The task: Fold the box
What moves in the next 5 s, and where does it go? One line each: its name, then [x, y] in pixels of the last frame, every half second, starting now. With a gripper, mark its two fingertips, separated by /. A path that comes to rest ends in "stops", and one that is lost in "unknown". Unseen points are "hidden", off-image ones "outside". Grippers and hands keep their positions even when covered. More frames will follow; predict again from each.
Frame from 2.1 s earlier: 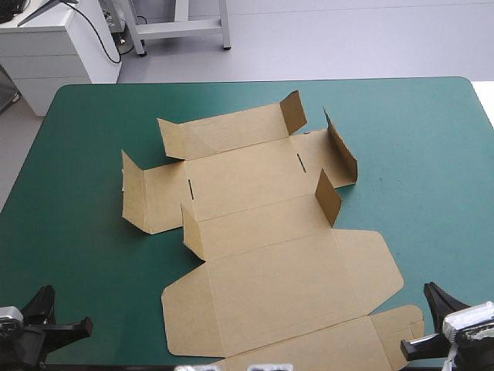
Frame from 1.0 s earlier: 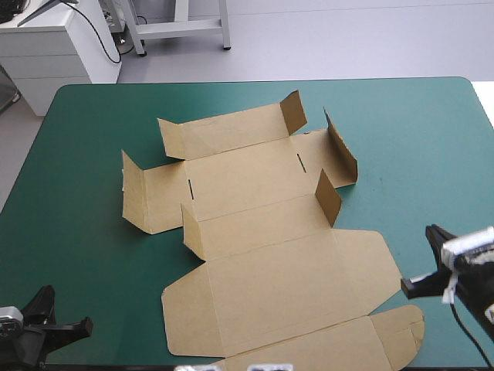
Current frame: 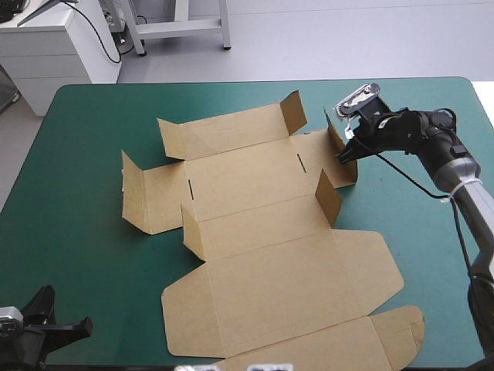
brown cardboard box: [270, 241] [270, 241] [270, 241] [272, 240] [287, 235] [301, 231] [269, 222] [237, 212] [227, 217] [228, 221] [231, 224]
right gripper: [344, 153]/[359, 139] [327, 154]/[346, 143] [324, 157]/[338, 151] [329, 152]/[334, 150] [329, 126]/[334, 124] [306, 115]/[310, 113] [255, 114]/[258, 111] [204, 114]/[205, 109] [190, 128]/[190, 123] [192, 137]/[195, 126] [197, 143]/[202, 124]

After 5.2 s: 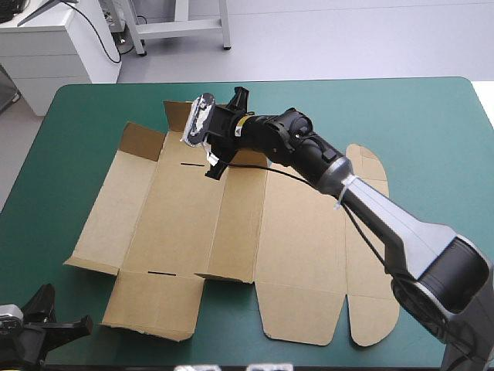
brown cardboard box: [232, 225] [232, 225] [232, 225] [232, 225] [232, 225] [235, 225] [244, 224] [250, 223] stops
left gripper: [45, 285]/[51, 285] [51, 238]/[56, 240] [57, 186]/[61, 190] [76, 200]/[78, 207] [79, 208]/[87, 210] [93, 217]/[108, 216] [110, 223]/[126, 223] [115, 223]/[129, 223] [121, 225]/[135, 224] [128, 226]/[142, 226] [134, 228]/[140, 229]
right gripper: [198, 145]/[205, 124] [274, 155]/[285, 138] [350, 165]/[366, 155] [387, 222]/[409, 214] [400, 253]/[423, 248] [403, 264]/[426, 260] stops

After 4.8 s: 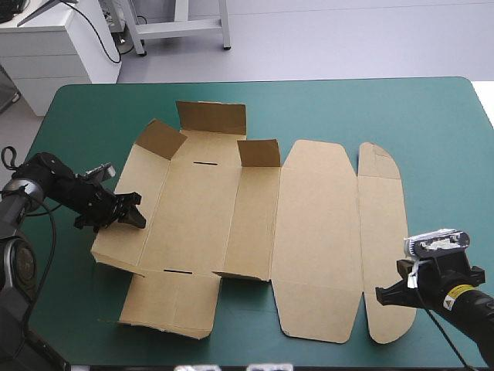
brown cardboard box: [250, 223] [250, 222] [252, 226] [254, 238] [260, 242] [263, 246] stops
left gripper: [131, 227]/[145, 226] [135, 209]/[139, 210] [154, 166]/[158, 169] [203, 143]/[205, 148] [225, 142]/[225, 147] [231, 148]/[231, 153] [230, 151]/[230, 156] [228, 154]/[228, 158] stops
right gripper: [403, 263]/[426, 260] [404, 266]/[427, 263] [404, 267]/[427, 264] [404, 271]/[427, 267] [404, 272]/[427, 267] [403, 268]/[426, 264] [397, 208]/[416, 203] [389, 131]/[402, 126] [376, 143]/[381, 138] [356, 183]/[360, 176] [360, 193]/[362, 187]

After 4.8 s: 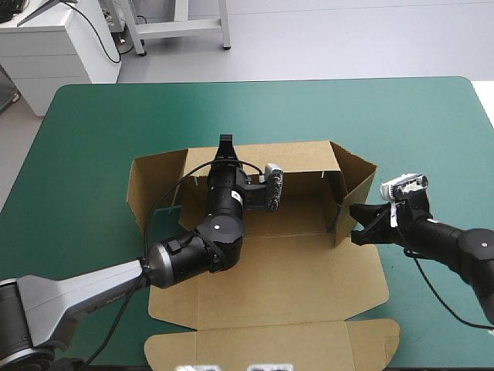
right gripper: [350, 212]/[352, 206] [373, 168]/[375, 161] [381, 140]/[384, 135] [365, 153]/[369, 149] [345, 192]/[347, 187] [333, 206]/[335, 201] [325, 213]/[327, 208] [317, 212]/[319, 207] [305, 199]/[308, 195] [314, 188]/[324, 181] [323, 185]/[337, 175]

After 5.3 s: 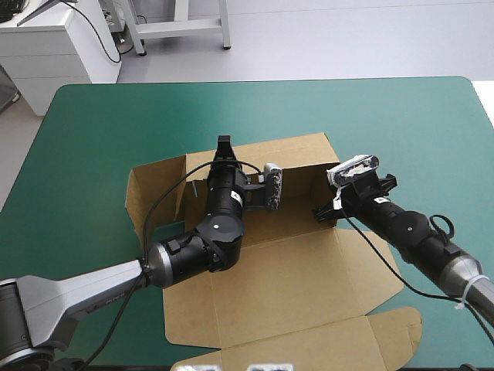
brown cardboard box: [271, 250] [269, 250] [271, 248] [275, 243] [277, 233] [288, 236] [298, 238] [309, 241] [301, 243] [294, 246] [294, 244]
left gripper: [226, 155]/[226, 159] [227, 154]/[227, 158] [231, 148]/[230, 164] [244, 149]/[241, 181] [260, 174]/[257, 203] [207, 158]/[203, 183] [153, 143]/[149, 164] [101, 128]/[97, 145] [95, 144]/[91, 160] [89, 160]/[85, 174] [85, 164]/[83, 178]
right gripper: [324, 185]/[337, 176] [320, 187]/[338, 175] [324, 183]/[334, 174] [326, 173]/[332, 169] [323, 158]/[329, 155] [332, 157]/[337, 154] [341, 155]/[346, 152] [350, 153]/[354, 151] [346, 160]/[352, 158] [343, 167]/[349, 164] [336, 166]/[348, 162]

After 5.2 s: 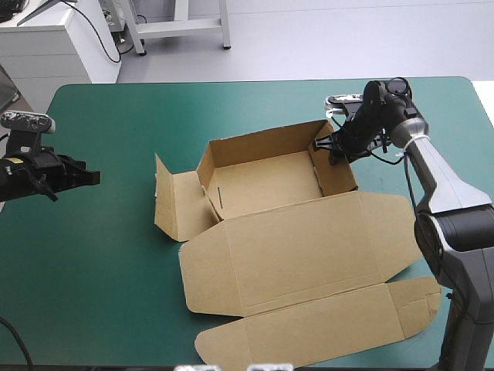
brown cardboard box: [296, 243] [296, 243] [296, 243] [304, 252] [308, 218] [293, 189] [277, 183] [299, 185] [323, 187] [334, 190] [342, 192]
left gripper: [85, 163]/[83, 177] [87, 162]/[84, 174] [91, 165]/[89, 175] [90, 166]/[88, 175] [103, 163]/[101, 170] [122, 164]/[121, 169] [157, 163]/[157, 167] [197, 155]/[197, 159] [222, 144]/[222, 149] [229, 136]/[229, 141] [230, 134]/[230, 140]
right gripper: [332, 163]/[348, 159] [326, 161]/[355, 154] [330, 173]/[357, 165] [334, 171]/[341, 167] [352, 139]/[358, 136] [370, 115]/[375, 112] [368, 109]/[373, 106] [371, 109]/[376, 106] [376, 110]/[382, 107] [381, 112]/[387, 109] [385, 113]/[391, 110]

